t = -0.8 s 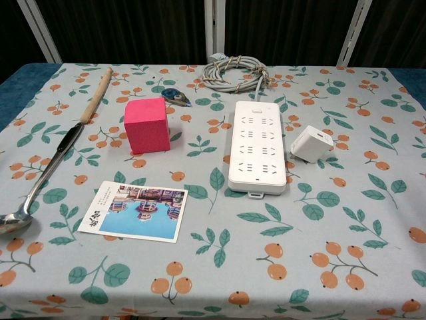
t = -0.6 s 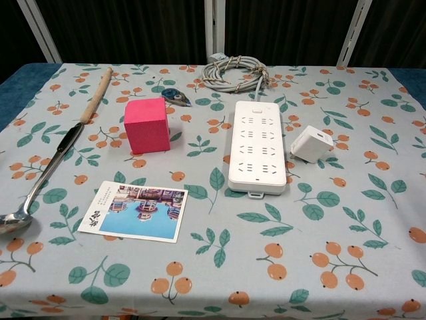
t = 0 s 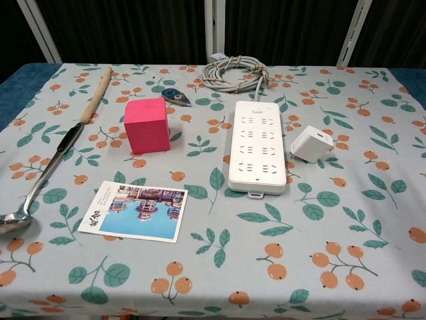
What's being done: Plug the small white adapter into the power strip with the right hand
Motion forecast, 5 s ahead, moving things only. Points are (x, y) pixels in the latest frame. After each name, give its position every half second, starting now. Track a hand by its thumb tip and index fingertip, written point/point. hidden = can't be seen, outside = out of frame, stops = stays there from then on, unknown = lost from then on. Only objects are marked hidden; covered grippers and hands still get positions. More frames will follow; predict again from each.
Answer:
small white adapter: (311, 144) (311, 144) (311, 144) (312, 126) (307, 106) (289, 96) (278, 102) (274, 106) (271, 108) (272, 109) (276, 110)
robot hand: outside (353, 148)/(347, 127) (322, 147)/(322, 131) (321, 129)/(322, 113) (314, 107)/(316, 93) (294, 95)/(296, 82) (282, 101)/(285, 88) (278, 104)/(282, 91) (274, 107)/(278, 94) (276, 110)/(279, 96) (281, 107)/(281, 95)

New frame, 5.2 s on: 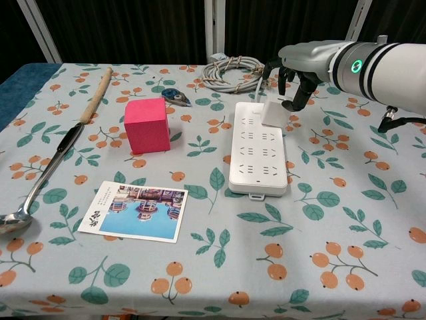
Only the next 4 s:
robot hand: (283, 104)/(282, 94) (279, 76)/(281, 80) (260, 46)/(267, 57) (249, 57)/(257, 66) (234, 59)/(243, 71) (227, 63)/(236, 73) (236, 43)/(245, 53) (296, 20)/(306, 39) outside

